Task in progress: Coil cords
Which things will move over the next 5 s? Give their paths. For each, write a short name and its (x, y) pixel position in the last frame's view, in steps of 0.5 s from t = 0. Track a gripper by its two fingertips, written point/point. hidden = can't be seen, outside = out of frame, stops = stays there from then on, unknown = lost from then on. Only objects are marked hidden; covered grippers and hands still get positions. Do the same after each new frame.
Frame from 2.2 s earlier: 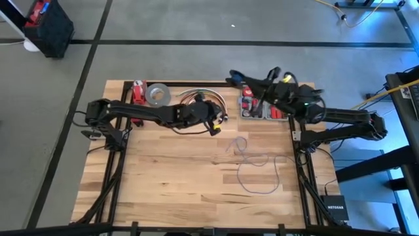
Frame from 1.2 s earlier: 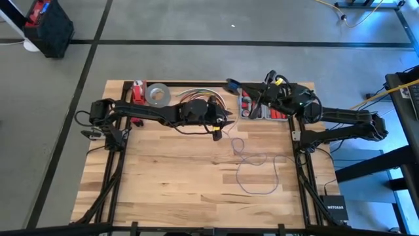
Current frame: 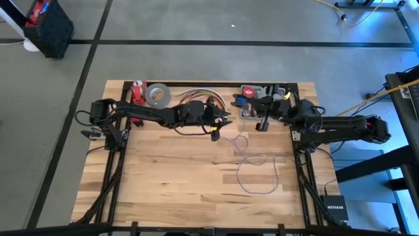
black spool of blue wire: (240, 101) (235, 104) (235, 105) (233, 108) (232, 111) (229, 112) (226, 107) (225, 102) (226, 97) (231, 92) (236, 87)
thin blue wire: (251, 161) (251, 161) (251, 161) (250, 161) (250, 161) (247, 158) (245, 155) stops
robot's left gripper: (231, 117)/(232, 123) (238, 118)/(239, 125) (241, 125)/(241, 132) (243, 128)/(243, 131) (227, 114)/(227, 114) (213, 107)/(213, 107) (225, 111)/(225, 111) (232, 110)/(232, 110) (235, 107)/(235, 108) (239, 111)/(239, 112) (231, 116)/(231, 116)
robot's right gripper: (247, 99)/(247, 99) (243, 102)/(243, 102) (243, 102)/(243, 102) (243, 102)/(243, 102) (241, 106)/(241, 106) (236, 109)/(236, 109) (230, 104)/(230, 104) (232, 98)/(232, 98) (233, 95)/(233, 95) (232, 96)/(232, 96) (244, 86)/(244, 85)

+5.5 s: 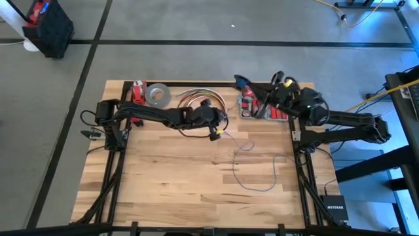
black spool of blue wire: (242, 83) (253, 69) (258, 64) (249, 72) (232, 89) (229, 101) (227, 102) (227, 102) (227, 103) (231, 108) (230, 111)
thin blue wire: (244, 151) (239, 150) (236, 151) (235, 152) (234, 153) (234, 153) (234, 153) (234, 153) (234, 153) (231, 155) (228, 154)
robot's left gripper: (223, 119)/(223, 119) (214, 123)/(214, 123) (210, 119)/(211, 124) (222, 120)/(223, 126) (233, 116)/(234, 122) (214, 126)/(215, 132) (234, 120)/(235, 126) (234, 122)/(234, 125) (229, 120)/(229, 120) (211, 116)/(211, 116) (209, 104)/(209, 104)
robot's right gripper: (248, 82)/(249, 82) (264, 66)/(264, 66) (267, 64)/(267, 64) (256, 71)/(256, 71) (240, 90)/(240, 90) (235, 99)/(235, 99) (234, 99)/(234, 99) (234, 100)/(234, 99) (233, 102)/(233, 102) (239, 105)/(240, 105) (237, 110)/(237, 110)

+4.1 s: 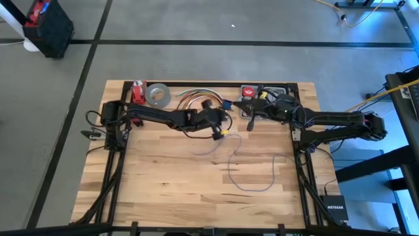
black spool of blue wire: (227, 105) (232, 108) (230, 111) (223, 103) (219, 96) (219, 94) (221, 88) (224, 83) (232, 75) (238, 73) (242, 72)
thin blue wire: (234, 153) (230, 156) (228, 154) (230, 153) (232, 153) (234, 152) (233, 153) (233, 153) (227, 151) stops
robot's left gripper: (224, 117)/(224, 117) (211, 115)/(211, 116) (212, 105)/(212, 105) (227, 110)/(227, 110) (230, 112)/(230, 113) (234, 108)/(234, 108) (228, 102)/(228, 102) (227, 102)/(227, 102) (223, 105)/(223, 105) (222, 109)/(222, 109) (211, 114)/(213, 119)
robot's right gripper: (234, 103)/(234, 103) (240, 105)/(240, 105) (236, 108)/(236, 108) (228, 99)/(228, 99) (226, 91)/(226, 91) (225, 90)/(225, 89) (227, 90)/(227, 90) (230, 86)/(230, 86) (241, 75)/(241, 75) (248, 74)/(248, 74) (251, 71)/(251, 71)

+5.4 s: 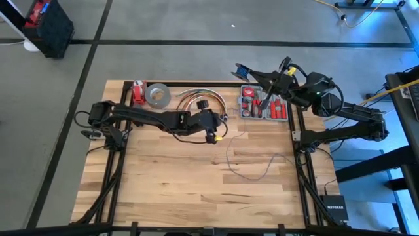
black spool of blue wire: (242, 72) (241, 73) (239, 74) (236, 75) (239, 71) (257, 46) (283, 14) hidden hidden hidden (260, 12)
thin blue wire: (228, 150) (228, 150) (228, 150) (227, 150) (227, 149) (228, 145) (233, 138) (234, 136) (233, 136) (230, 135) (228, 134)
robot's left gripper: (220, 115)/(221, 121) (236, 121)/(237, 126) (240, 113)/(240, 119) (238, 107)/(238, 112) (238, 116)/(238, 116) (214, 137)/(214, 137) (207, 143)/(207, 143) (208, 143)/(208, 143) (209, 142)/(209, 143) (209, 139)/(209, 144) (202, 135)/(202, 140)
robot's right gripper: (250, 72)/(250, 72) (249, 73)/(250, 73) (248, 74)/(248, 74) (245, 74)/(245, 74) (246, 73)/(246, 73) (267, 46)/(267, 46) (298, 12)/(298, 11) outside outside (275, 12)/(275, 12) (271, 14)/(271, 14)

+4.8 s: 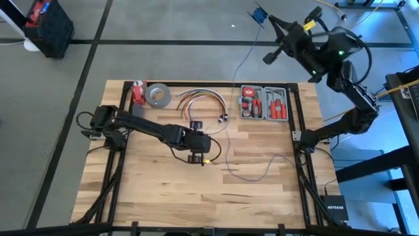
black spool of blue wire: (259, 15) (255, 13) (245, 17) (243, 18) (242, 18) (242, 18) (238, 31) (232, 57) (232, 68) (234, 75) (236, 76)
thin blue wire: (228, 134) (225, 133) (215, 135) (205, 137) stops
robot's left gripper: (203, 137)/(203, 142) (198, 129)/(198, 134) (199, 103)/(200, 109) (204, 87)/(207, 94) (206, 81)/(209, 87) (200, 72)/(204, 76) (205, 94)/(208, 100) (206, 95)/(208, 100) (206, 98)/(209, 104) (208, 104)/(210, 110) (210, 110)/(212, 117)
robot's right gripper: (270, 16)/(270, 16) (265, 15)/(265, 15) (256, 17)/(256, 17) (254, 19)/(254, 19) (253, 20)/(254, 20) (251, 20)/(251, 20) (251, 32)/(251, 32) (238, 60)/(238, 60) (237, 78)/(237, 78) (238, 83)/(238, 83) (240, 77)/(240, 77)

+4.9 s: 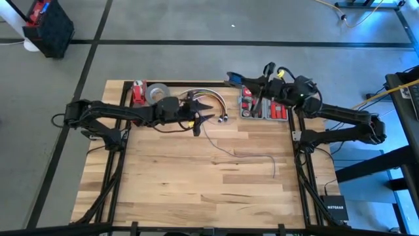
black spool of blue wire: (235, 80) (241, 62) (244, 61) (240, 71) (239, 77) (238, 80) (246, 61) (260, 29) (262, 28) (270, 17) (287, 3)
robot's left gripper: (213, 108)/(214, 115) (190, 112)/(193, 117) (205, 122)/(206, 128) (189, 115)/(192, 119) (203, 126)/(203, 132) (195, 107)/(198, 111) (180, 130)/(183, 133) (183, 147)/(183, 152) (188, 143)/(185, 149) (180, 152)/(178, 154) (152, 161)/(151, 162)
robot's right gripper: (240, 79)/(240, 79) (250, 62)/(250, 62) (253, 62)/(253, 62) (246, 75)/(246, 75) (239, 90)/(239, 90) (236, 94)/(236, 93) (251, 65)/(251, 65) (269, 30)/(269, 30) (270, 32)/(270, 32) (273, 19)/(273, 19) (301, 5)/(302, 5)

